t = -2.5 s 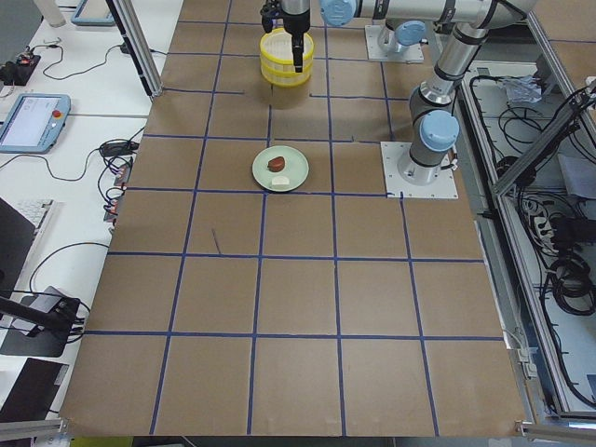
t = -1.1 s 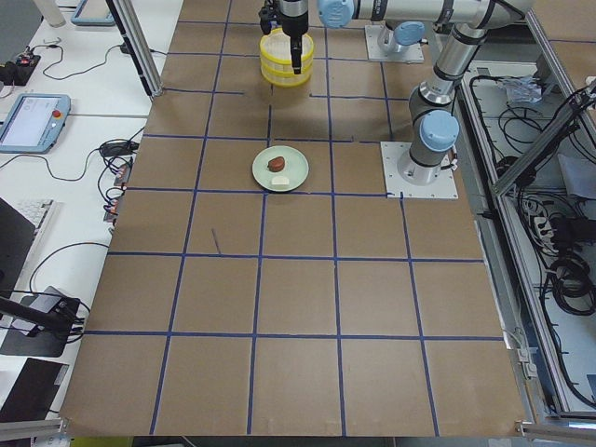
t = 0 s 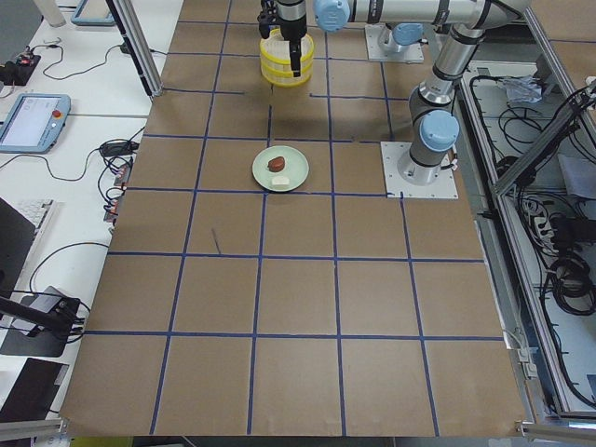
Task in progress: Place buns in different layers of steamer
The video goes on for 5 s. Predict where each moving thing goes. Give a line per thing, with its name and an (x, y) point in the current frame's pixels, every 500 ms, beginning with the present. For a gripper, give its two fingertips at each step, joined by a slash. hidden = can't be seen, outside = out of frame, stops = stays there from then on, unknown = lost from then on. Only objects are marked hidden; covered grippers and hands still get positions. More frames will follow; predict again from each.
yellow steamer layer: (286, 52) (283, 41) (280, 30) (280, 20) (286, 12) (292, 4) stops
robot's left gripper: (297, 77)/(297, 58) (297, 77)/(297, 58) (297, 78)/(297, 59) (282, 108)/(282, 90) (272, 166)/(274, 145) (279, 194)/(282, 172) (276, 188)/(278, 167) (274, 191)/(277, 171) (275, 190)/(278, 174) (276, 188)/(278, 177) (276, 185)/(277, 178)
robot's right gripper: (289, 42)/(289, 33) (289, 37)/(289, 36) (288, 26)/(288, 25) (285, 3)/(285, 2) outside outside stops

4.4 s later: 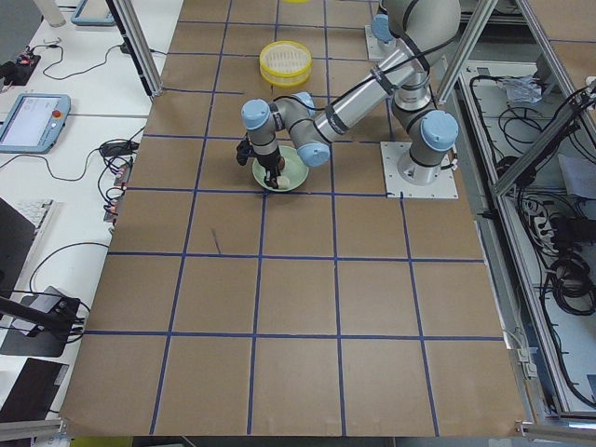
white bun: (280, 181) (279, 178) (278, 175) (266, 139) (259, 115) hidden hidden hidden hidden hidden hidden
robot's left gripper: (276, 188)/(278, 177) (276, 186)/(278, 178) (274, 176)/(274, 175) (263, 145)/(263, 144) (259, 91)/(258, 90) (271, 61)/(270, 59) (279, 58)/(278, 56) (282, 64)/(279, 50) (282, 62)/(278, 46) (266, 82)/(261, 64) (256, 114)/(253, 96)
robot's right gripper: outside outside outside outside outside outside outside outside outside outside (290, 0)/outside

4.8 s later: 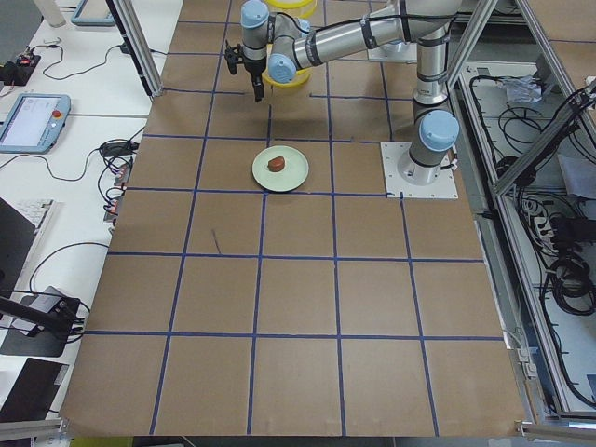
yellow steamer layer: (292, 4) (289, 18) (287, 33) (284, 47) stops
robot's left gripper: (259, 101)/(254, 83) (254, 129)/(253, 111) (258, 137)/(257, 118) (257, 137)/(257, 118) (257, 137)/(256, 118) (257, 137)/(256, 118) (255, 137)/(255, 118) (262, 154)/(261, 135) (280, 165)/(279, 146) (286, 170)/(284, 153) (281, 168)/(281, 159)
robot's right gripper: outside (287, 16)/(287, 15) (286, 33)/(286, 32) (288, 36)/(288, 34) (291, 37)/(291, 36) (291, 38)/(291, 36) (287, 35)/(287, 23) (282, 5)/outside outside stops

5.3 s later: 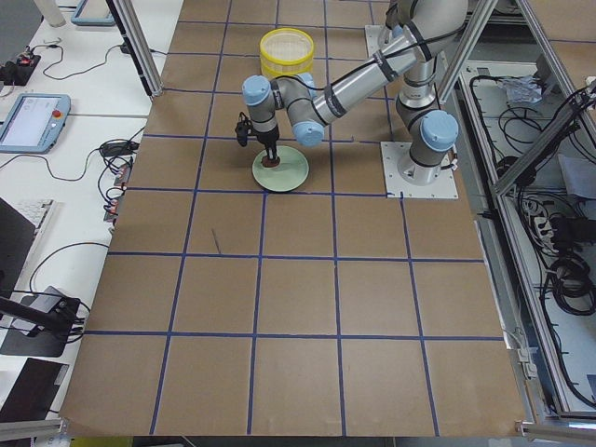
brown bun: (271, 160) (272, 113) (273, 66) hidden hidden hidden (294, 48) stops
robot's left gripper: (275, 161)/(275, 159) (263, 117)/(263, 116) (271, 59)/(271, 57) (284, 44)/(284, 42) (291, 48)/(288, 37) (292, 48)/(288, 30) (281, 57)/(278, 37) (287, 78)/(286, 59) (311, 79)/(309, 60) (294, 82)/(292, 63) (286, 82)/(285, 64)

